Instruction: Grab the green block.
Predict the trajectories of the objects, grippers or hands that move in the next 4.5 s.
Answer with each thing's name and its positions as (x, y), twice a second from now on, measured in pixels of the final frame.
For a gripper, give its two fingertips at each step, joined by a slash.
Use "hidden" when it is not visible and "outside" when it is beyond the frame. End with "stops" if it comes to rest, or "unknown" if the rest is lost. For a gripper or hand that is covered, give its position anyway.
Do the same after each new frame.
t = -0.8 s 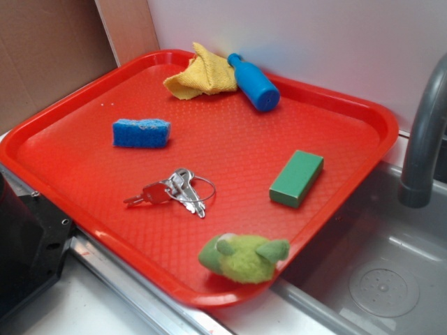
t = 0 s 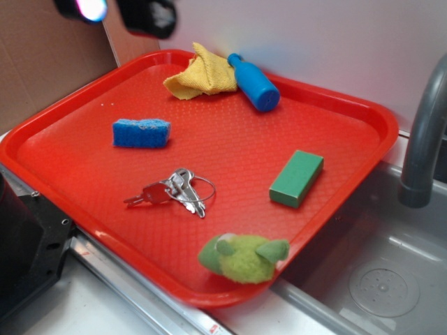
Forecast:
green rectangular block: (297, 179) (303, 178) (309, 177) (315, 177) (276, 185) (236, 193) (236, 193) (236, 193) (234, 188) (213, 154)
silver keys on a ring: (175, 191) (175, 191) (175, 191) (175, 191) (175, 191) (175, 191) (175, 191) (177, 192) (183, 192) (173, 181)
robot's right gripper: (110, 33)/(165, 44) (212, 112)/(271, 125) (253, 150)/(309, 161) (284, 161)/(341, 173) (264, 170)/(317, 186) (204, 150)/(250, 167) (203, 146)/(248, 163) (216, 184)/(261, 206) (232, 186)/(273, 206) (203, 133)/(236, 146)

